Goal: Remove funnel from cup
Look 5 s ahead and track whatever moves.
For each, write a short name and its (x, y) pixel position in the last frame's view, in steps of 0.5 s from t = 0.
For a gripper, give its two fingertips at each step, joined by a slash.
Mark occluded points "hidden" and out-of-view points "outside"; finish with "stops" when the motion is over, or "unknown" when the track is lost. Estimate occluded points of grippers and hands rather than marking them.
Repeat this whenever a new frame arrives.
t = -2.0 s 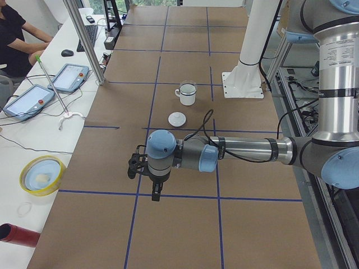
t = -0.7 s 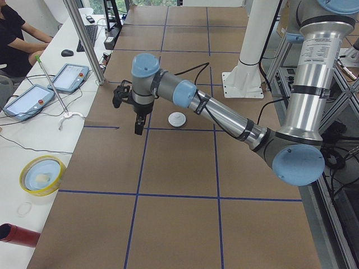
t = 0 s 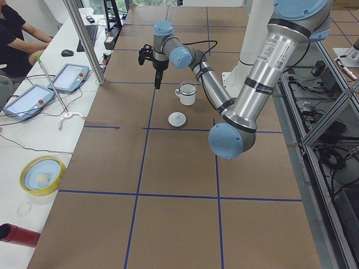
clear glass funnel: (188, 89) (188, 89) (188, 89) (188, 89) (188, 89) (188, 89) (185, 84) (182, 78) (173, 77) (158, 80) (148, 86)
robot's left gripper: (158, 89)/(161, 77) (170, 82)/(172, 72) (181, 83)/(182, 73) (188, 84)/(188, 75) (188, 86)/(189, 80) (188, 85)/(189, 82) (188, 79)/(189, 79) (186, 72)/(186, 72) (173, 68)/(173, 67) (155, 69)/(154, 69) (140, 81)/(140, 81)

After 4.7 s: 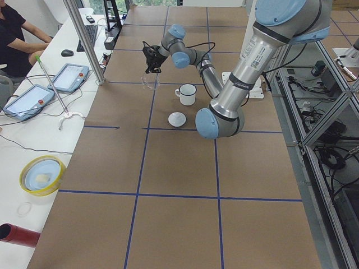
clear glass funnel: (150, 82) (145, 91) (141, 100) (138, 104) stops
robot's left gripper: (147, 74)/(146, 74) (135, 88)/(135, 88) (134, 95)/(134, 94) (135, 96)/(134, 96) (137, 100)/(133, 94) (141, 99)/(133, 87) (155, 98)/(149, 85) (168, 103)/(167, 92) (171, 112)/(172, 101) (173, 120)/(173, 109) (174, 121)/(173, 110)

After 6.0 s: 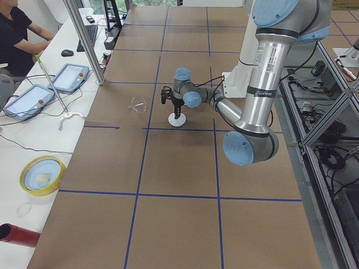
white round lid: (177, 119) (177, 110) (178, 100) (178, 91) (183, 87) (187, 84) (187, 85) stops
robot's left gripper: (176, 119)/(176, 113) (176, 116)/(176, 112) (175, 105)/(175, 101) (178, 89)/(177, 85) (186, 83)/(185, 79) (187, 83)/(186, 80) stops

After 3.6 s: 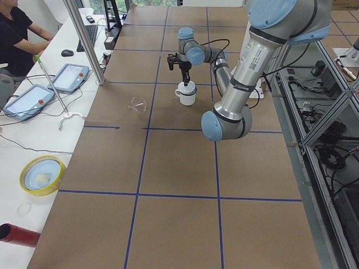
robot's left gripper: (186, 86)/(185, 82) (186, 86)/(185, 82) (186, 86)/(185, 83) (186, 86)/(185, 82) (186, 86)/(185, 82) (186, 86)/(185, 82) (186, 87)/(185, 83) (186, 87)/(185, 83) (187, 88)/(185, 81) (188, 88)/(185, 78) (184, 85)/(183, 75)

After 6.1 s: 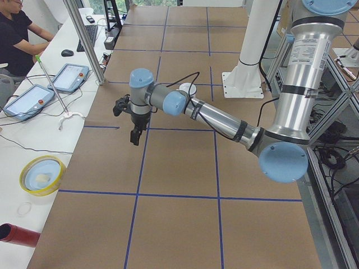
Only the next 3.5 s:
robot's left gripper: (137, 146)/(144, 132) (152, 189)/(159, 170) (155, 200)/(161, 180) (158, 200)/(163, 179) stops

